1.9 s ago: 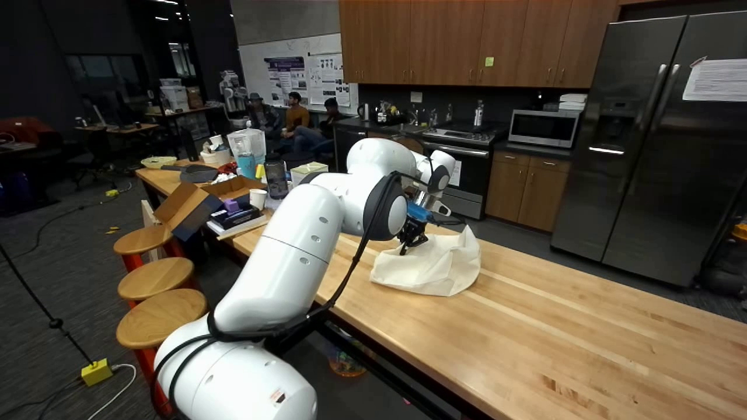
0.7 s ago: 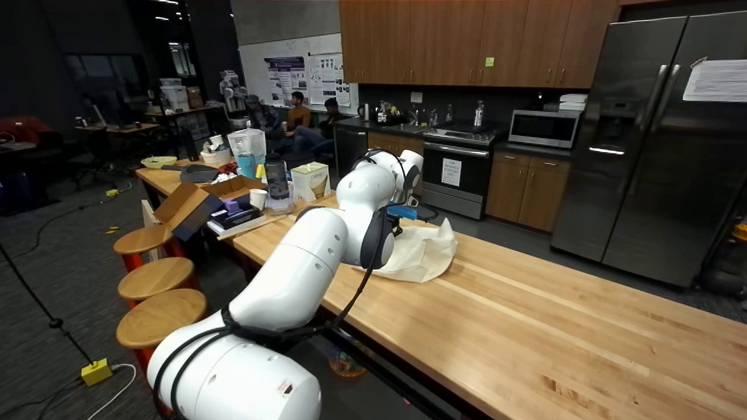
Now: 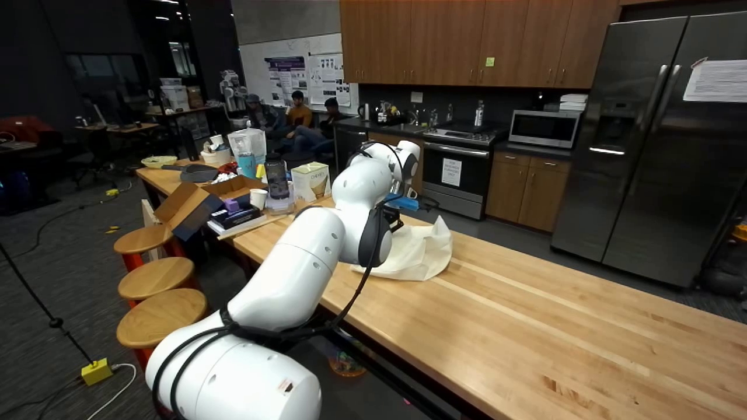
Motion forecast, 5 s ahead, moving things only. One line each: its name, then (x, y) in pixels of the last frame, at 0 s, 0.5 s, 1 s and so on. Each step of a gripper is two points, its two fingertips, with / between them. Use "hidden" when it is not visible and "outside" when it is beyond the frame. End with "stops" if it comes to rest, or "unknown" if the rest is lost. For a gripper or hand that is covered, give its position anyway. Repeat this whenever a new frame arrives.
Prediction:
cream cloth: (403, 250) (418, 253) (433, 254) (452, 257) (475, 262) (467, 262) (430, 258) (400, 255) (376, 253) (370, 250) (370, 244)
gripper: (379, 242)/(378, 242) (396, 255)/(395, 255) (411, 252)/(410, 251) (432, 249)/(431, 249) (458, 252)/(457, 252) (444, 249)/(443, 248) (396, 251)/(395, 250) (368, 250)/(367, 250) (343, 255)/(343, 255) (339, 246)/(338, 245) (343, 229)/(342, 229)

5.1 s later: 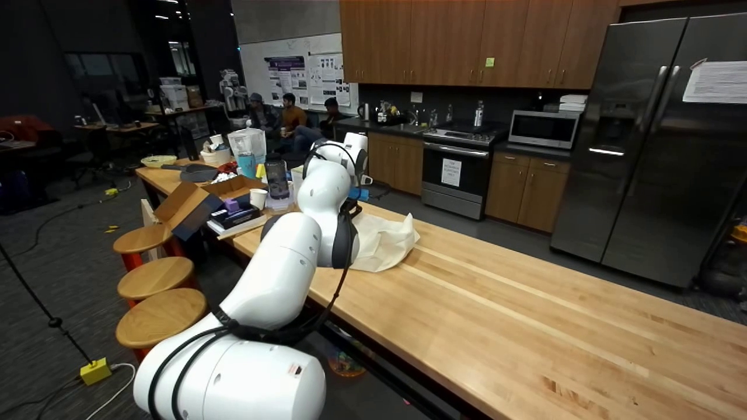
cream cloth: (370, 243) (371, 242) (384, 241) (404, 239) (426, 239) (442, 243) (450, 248) (448, 256) (443, 265) (441, 264) (446, 253)
gripper: (343, 227)/(342, 227) (346, 228)/(345, 228) (361, 224)/(360, 224) (385, 220)/(384, 220) (411, 214)/(410, 214) (430, 220)/(429, 220) (438, 241)/(438, 240) (431, 254)/(430, 253) (421, 259)/(420, 258) (421, 255)/(420, 254) (422, 239)/(422, 238)

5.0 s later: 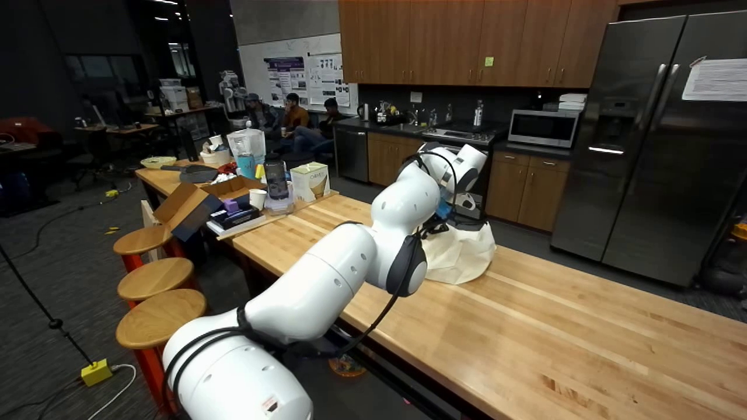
cream cloth: (446, 253) (428, 250) (436, 256) (449, 255) (449, 250) (433, 250) (427, 254) (447, 253) (444, 242) (428, 236) (422, 244)
gripper: (422, 239)/(422, 238) (399, 237)/(398, 236) (407, 250)/(406, 249) (424, 247)/(423, 246) (414, 225)/(414, 224) (391, 229)/(390, 228) (412, 251)/(411, 250) (429, 247)/(428, 247) (428, 220)/(427, 219) (403, 216)/(402, 216) (404, 233)/(403, 233)

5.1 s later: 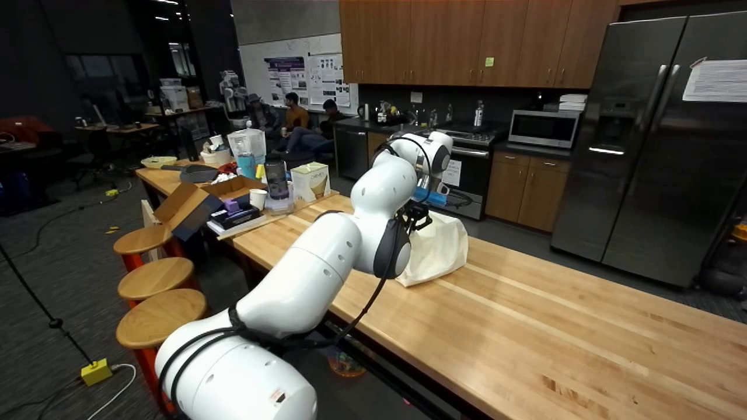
cream cloth: (423, 247) (442, 260) (456, 257) (440, 244) (422, 242) (422, 250) (435, 257) (446, 257) (442, 258) (438, 259) (430, 259)
gripper: (406, 239)/(405, 239) (426, 259)/(425, 259) (444, 253)/(443, 252) (419, 224)/(419, 223) (392, 228)/(391, 228) (398, 245)/(397, 245) (422, 246)/(421, 245) (450, 238)/(449, 237) (449, 234)/(449, 234) (411, 250)/(410, 250) (392, 253)/(391, 253)

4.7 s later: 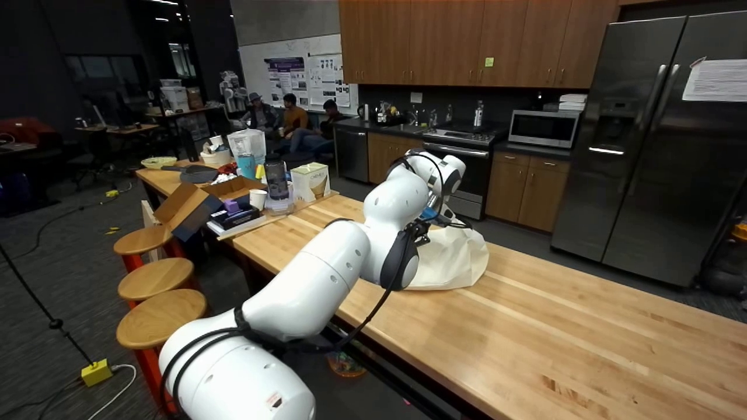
cream cloth: (437, 259) (423, 258) (415, 258) (415, 259) (407, 258) (391, 255) (377, 254) (372, 254) (385, 249) (399, 248) (397, 250)
gripper: (401, 254)/(400, 253) (384, 252)/(383, 252) (380, 255)/(379, 254) (384, 253)/(383, 253) (376, 246)/(375, 246) (363, 236)/(362, 236) (347, 239)/(346, 239) (346, 244)/(345, 244) (371, 242)/(370, 242) (389, 240)/(388, 240) (373, 248)/(372, 248)

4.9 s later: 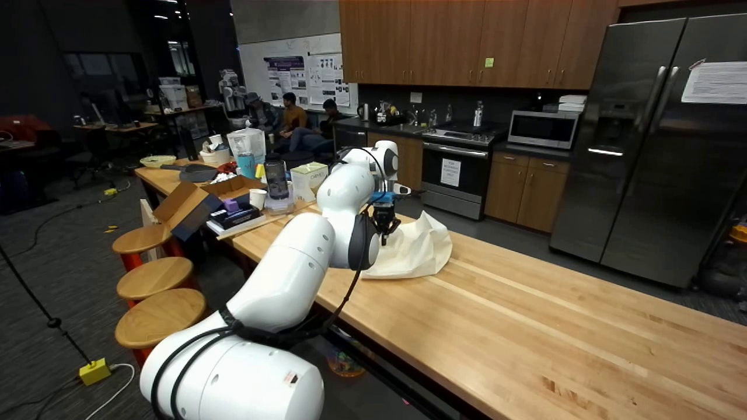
cream cloth: (405, 249) (376, 253) (347, 258) (344, 256) (365, 251) (389, 249) (406, 247) (423, 245) (446, 249) (476, 256) (495, 264)
gripper: (383, 245)/(383, 245) (341, 255)/(340, 255) (318, 256)/(316, 257) (313, 255)/(312, 255) (338, 246)/(337, 247) (364, 245)/(363, 245) (383, 237)/(383, 237) (409, 235)/(408, 235) (434, 245)/(433, 244) (461, 245)/(461, 245) (480, 255)/(479, 254)

